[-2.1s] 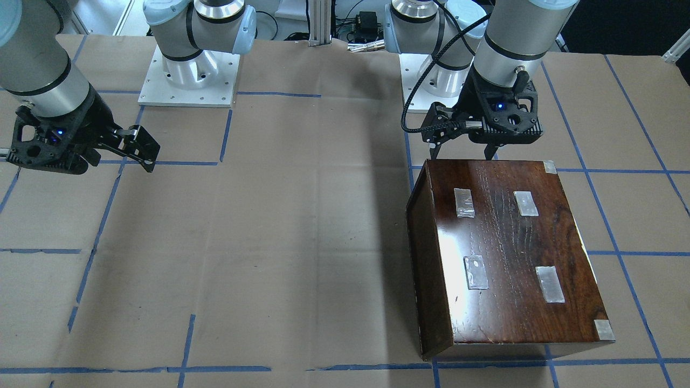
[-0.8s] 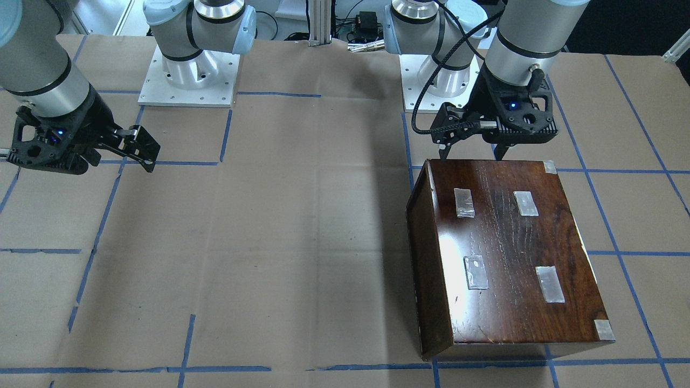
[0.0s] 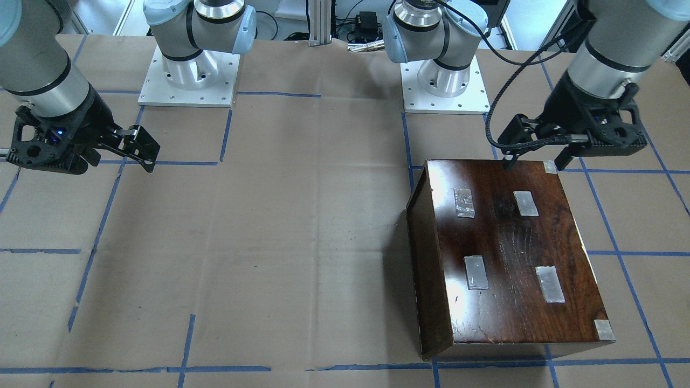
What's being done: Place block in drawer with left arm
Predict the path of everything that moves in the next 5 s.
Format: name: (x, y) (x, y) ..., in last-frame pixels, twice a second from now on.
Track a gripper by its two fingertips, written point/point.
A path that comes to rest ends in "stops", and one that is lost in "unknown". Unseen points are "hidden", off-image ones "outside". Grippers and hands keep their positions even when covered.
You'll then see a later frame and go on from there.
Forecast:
robot's left gripper: (560, 167)/(512, 167) (607, 176)/(565, 170) (625, 183)/(590, 174) (630, 200)/(597, 191) (623, 213)/(592, 205) (613, 227)/(583, 219) (606, 242)/(576, 234) (603, 250)/(573, 243) (601, 253)/(571, 246) stops

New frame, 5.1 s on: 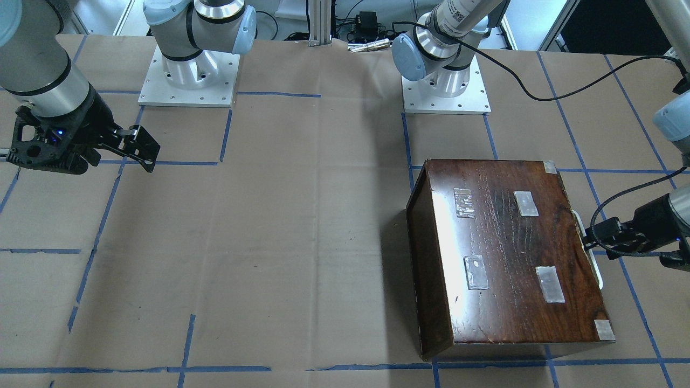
light wooden drawer: (522, 259) (534, 259) (546, 259) (557, 259) (564, 259) (571, 259) (576, 259) stops
robot's left gripper: (605, 255)/(575, 249) (619, 254)/(590, 249) (632, 255)/(602, 251) (647, 254)/(618, 250) (657, 256)/(627, 252) (664, 256)/(633, 252) (668, 256)/(636, 252) (679, 254)/(644, 251) outside/(667, 247) outside outside

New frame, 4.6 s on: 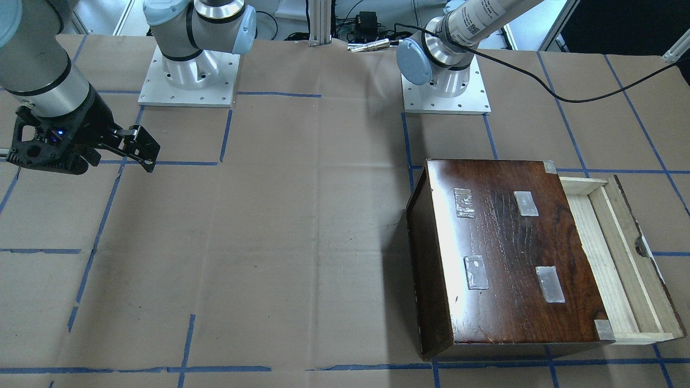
robot's left gripper: outside outside outside outside outside outside outside outside outside (664, 214)/(639, 213) (614, 216)/(591, 216)

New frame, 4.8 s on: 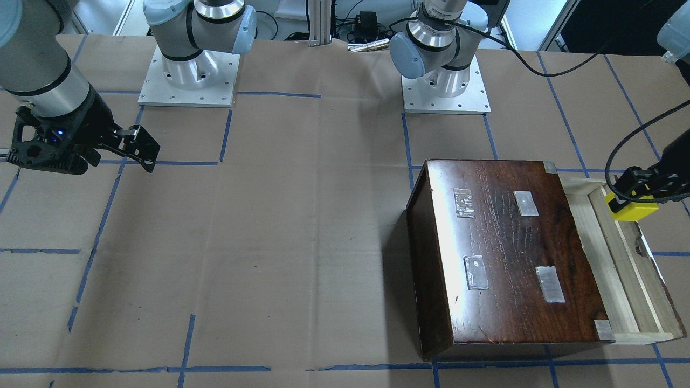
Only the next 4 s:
yellow block: (632, 205) (614, 215) (596, 224) (592, 228) (593, 231) stops
robot's left gripper: (627, 212)/(603, 211) (603, 219)/(580, 219) (607, 220)/(583, 220) (634, 213)/(592, 213) (633, 182)/(589, 183) (575, 155)/(530, 158) (521, 144)/(471, 147) (494, 144)/(444, 144) (490, 146)/(439, 146)

